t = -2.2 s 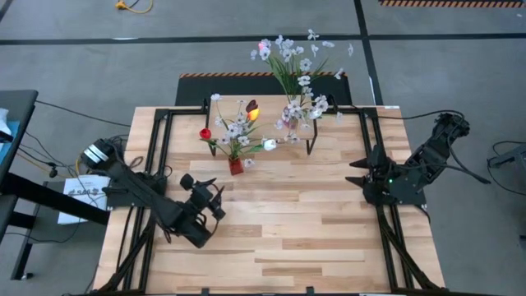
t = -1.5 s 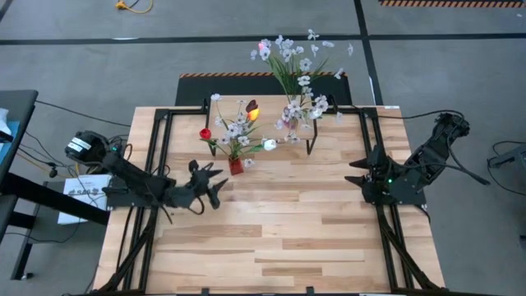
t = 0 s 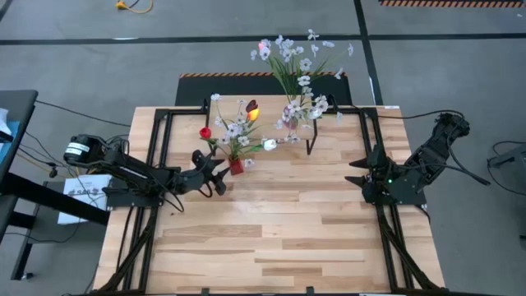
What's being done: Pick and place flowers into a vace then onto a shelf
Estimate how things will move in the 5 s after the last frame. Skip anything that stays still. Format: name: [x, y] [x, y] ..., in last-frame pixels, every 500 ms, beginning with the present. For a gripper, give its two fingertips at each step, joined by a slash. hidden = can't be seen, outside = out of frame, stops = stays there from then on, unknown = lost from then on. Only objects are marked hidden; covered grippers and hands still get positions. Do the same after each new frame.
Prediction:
red vase with flowers: [238, 139] [238, 139] [237, 139] [236, 140] [235, 140] [235, 141] [235, 141] [236, 141] [236, 142] [239, 148] [247, 171]
robot's left gripper: [225, 160]/[231, 167] [226, 158]/[232, 166] [227, 158]/[232, 166] [228, 156]/[233, 164] [230, 155]/[235, 164] [231, 154]/[235, 163] [231, 156]/[234, 162] [231, 156]/[234, 161] [232, 158]/[234, 163] [233, 167]/[235, 171] [230, 185]/[231, 189]

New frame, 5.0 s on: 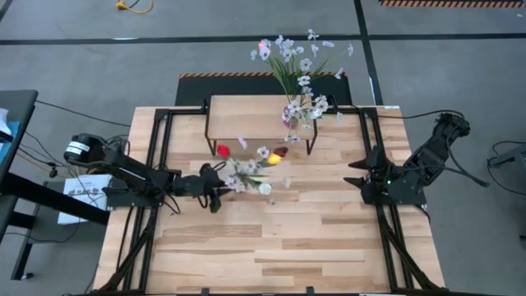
robot's left gripper: [230, 185]/[231, 189] [229, 185]/[230, 187] [227, 177]/[231, 185] [226, 183]/[229, 196] [224, 174]/[226, 187] [226, 177]/[226, 190] [230, 173]/[231, 186] [236, 175]/[237, 188] stops

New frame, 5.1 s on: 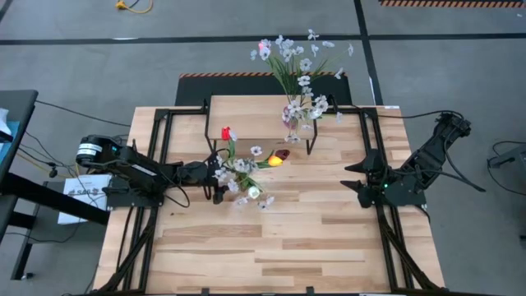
red vase with flowers: [247, 169] [249, 169] [252, 169] [253, 169] [252, 170] [260, 170] stops
robot's left gripper: [236, 172]/[238, 185] [243, 173]/[244, 188] [244, 175]/[244, 186] [244, 177]/[244, 185] [243, 181]/[243, 188] [244, 188]/[244, 190] [246, 189]/[246, 191] [237, 184]/[238, 193] [239, 171]/[241, 185] [242, 171]/[243, 184] [250, 175]/[250, 188]
robot's right gripper: [340, 182]/[345, 169] [340, 182]/[345, 169] [340, 182]/[345, 169] [340, 182]/[345, 169] [340, 182]/[344, 170] [338, 186]/[342, 173] [337, 189]/[341, 176] [337, 189]/[340, 177] [336, 190]/[340, 177] [334, 193]/[338, 180] [334, 194]/[338, 181]

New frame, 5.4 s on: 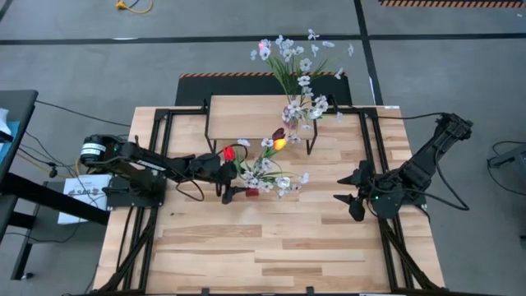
red vase with flowers: [262, 168] [262, 168] [262, 168] [263, 168] [263, 168] [257, 164] [243, 152] [229, 140] [211, 103] [228, 81] [234, 76]
robot's left gripper: [252, 174]/[251, 188] [252, 174]/[251, 188] [252, 173]/[251, 187] [254, 174]/[252, 188] [256, 177]/[255, 188] [255, 180]/[254, 187] [253, 174]/[252, 182] [235, 152]/[236, 161] [222, 120]/[226, 128] [235, 97]/[241, 103] [233, 98]/[238, 103]
robot's right gripper: [334, 196]/[337, 182] [334, 196]/[337, 183] [334, 196]/[337, 183] [334, 196]/[337, 183] [334, 196]/[337, 183] [334, 196]/[337, 183] [334, 196]/[337, 183] [334, 196]/[337, 182] [333, 193]/[337, 180] [331, 184]/[336, 171] [331, 183]/[336, 170]

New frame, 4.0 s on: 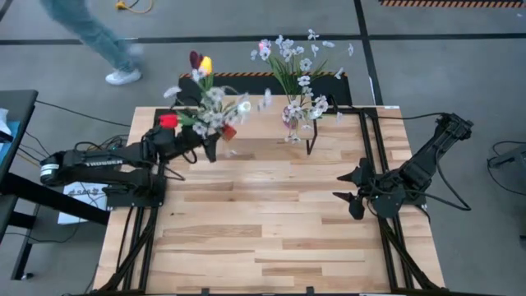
red vase with flowers: [211, 103] [228, 81] [234, 76] [235, 79] stops
robot's left gripper: [222, 120]/[226, 128] [235, 97]/[241, 103] [233, 98]/[238, 103] [231, 102]/[237, 107] [231, 103]/[238, 110] [224, 102]/[233, 110] [212, 109]/[220, 118] [209, 147]/[209, 159] [209, 172]/[207, 184] [205, 180]/[201, 193] [203, 189]/[197, 201]
robot's right gripper: [333, 193]/[337, 180] [331, 184]/[336, 171] [331, 183]/[336, 170] [331, 183]/[336, 171] [331, 183]/[336, 171] [331, 183]/[336, 171] [331, 183]/[336, 171] [330, 179]/[336, 167] [333, 172]/[340, 159] [351, 186]/[348, 171] [341, 196]/[339, 181]

